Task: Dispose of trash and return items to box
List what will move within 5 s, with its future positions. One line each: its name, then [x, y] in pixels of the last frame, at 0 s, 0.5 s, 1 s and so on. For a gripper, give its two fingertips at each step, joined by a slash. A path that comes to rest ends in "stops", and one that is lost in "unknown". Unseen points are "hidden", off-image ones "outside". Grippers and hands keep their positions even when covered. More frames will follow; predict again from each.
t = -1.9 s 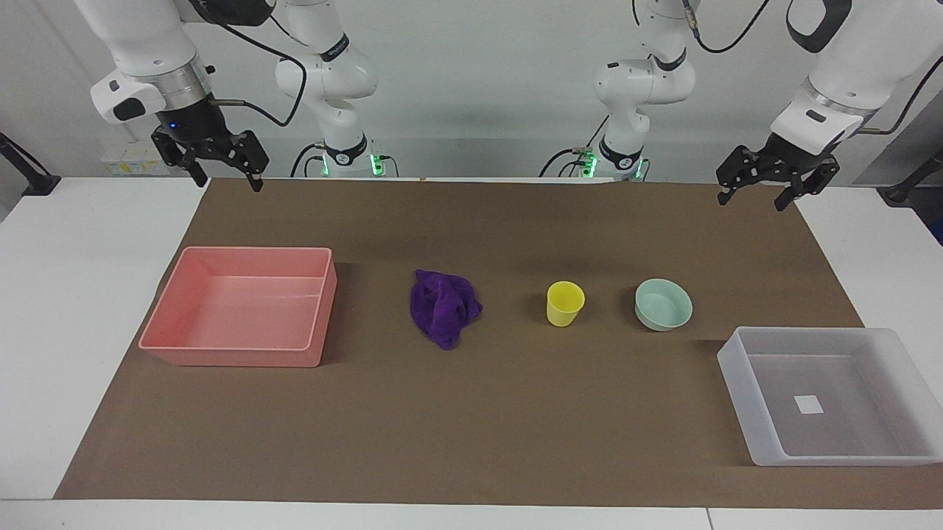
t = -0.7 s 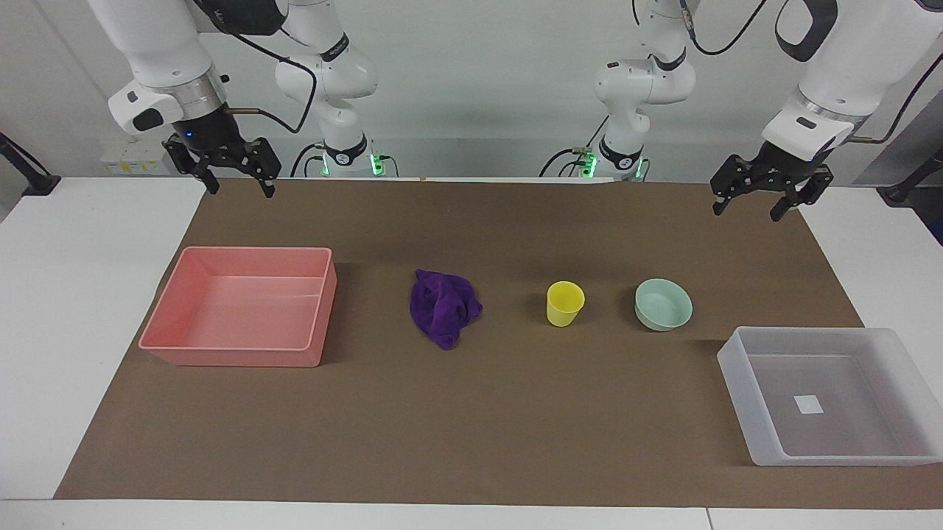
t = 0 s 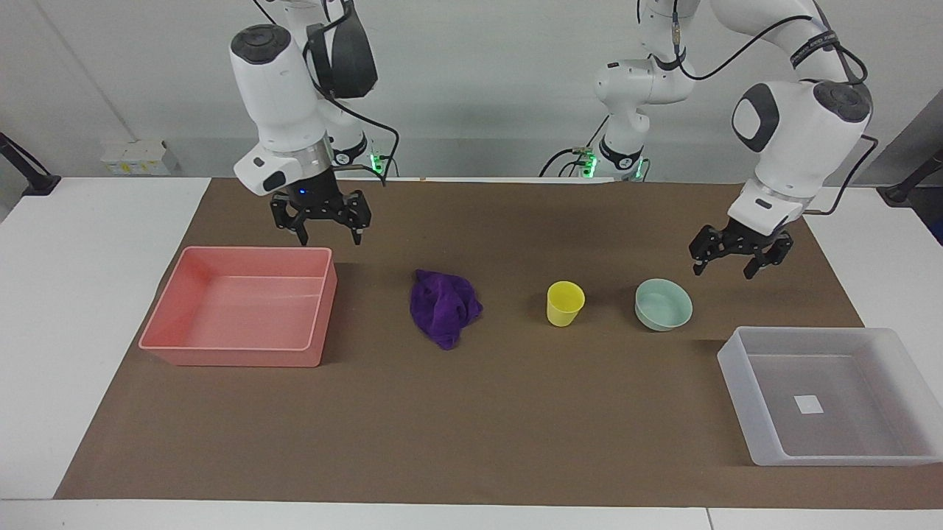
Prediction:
purple cloth: [443, 306] [443, 306] [443, 306] [443, 308] [444, 311] [445, 308] [420, 290] [376, 265] [320, 255] [247, 269] [244, 298]
mint green bowl: [663, 305] [663, 305] [663, 305] [665, 308] [684, 313] [747, 328] [812, 362] [836, 390] [832, 402] [822, 406] [821, 408]
robot's left gripper: [701, 272]/[748, 275] [686, 299]/[728, 301] [674, 308]/[713, 309] [684, 314]/[695, 314] [702, 316]/[703, 316] [781, 323]/[783, 323] [856, 354]/[858, 354] [860, 386]/[861, 385] [854, 393]/[855, 393] [845, 398]/[847, 397] [848, 401]/[879, 389]
robot's right gripper: [307, 242]/[356, 241] [374, 283]/[419, 279] [411, 303]/[453, 296] [431, 316]/[470, 308] [437, 317]/[460, 313] [445, 311]/[448, 310] [417, 284]/[420, 284] [367, 251]/[371, 251] [310, 242]/[314, 242] [231, 260]/[235, 260] [231, 290]/[234, 290]

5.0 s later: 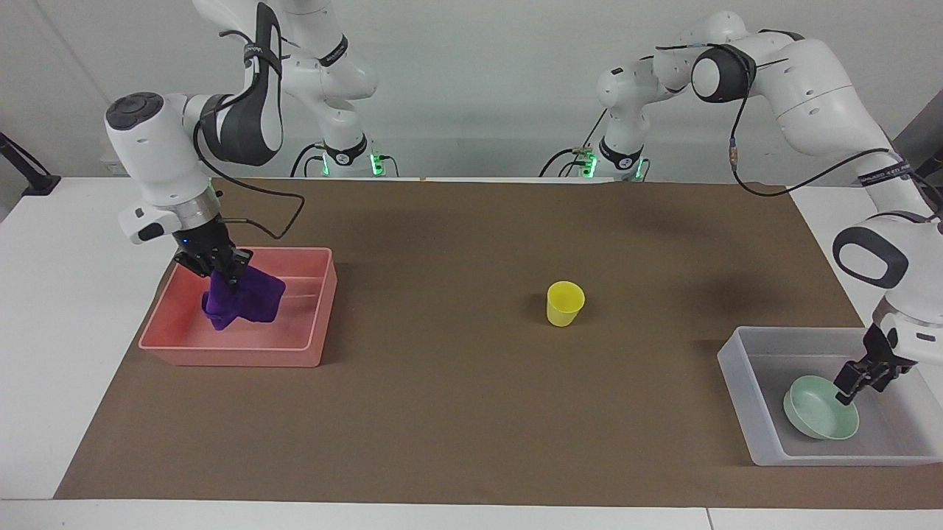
purple cloth: [243, 297] [256, 309] stops
yellow cup: [564, 303] [564, 303] [564, 303] [564, 303] [564, 303] [564, 303] [575, 307] [638, 320] [756, 343] [823, 370] [828, 380]
robot's left gripper: [848, 402]/[877, 390] [811, 385]/[857, 380] [704, 352]/[751, 357] [621, 329]/[666, 339] [576, 303]/[618, 314] [564, 311]/[598, 319] [583, 316]/[585, 316] [653, 326]/[655, 326] [781, 345]/[783, 344] [845, 375]/[847, 375] [852, 384]/[854, 384]
robot's right gripper: [229, 289]/[233, 289] [245, 304]/[248, 304] [248, 307]/[263, 308] [233, 300]/[275, 302] [262, 276]/[305, 280] [231, 227]/[279, 232] [212, 187]/[265, 189] stops

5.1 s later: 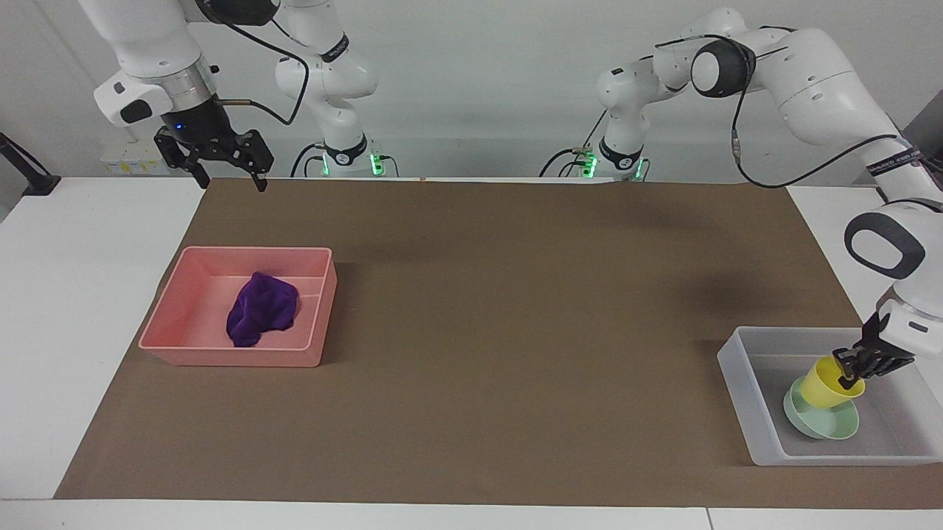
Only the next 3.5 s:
robot's left gripper: [849, 385]/[851, 385] [840, 394]/[842, 394] [827, 395]/[858, 394] [820, 379]/[873, 382] [765, 309]/[818, 316] [705, 263]/[757, 272] [706, 236]/[759, 243] [710, 228]/[763, 234]

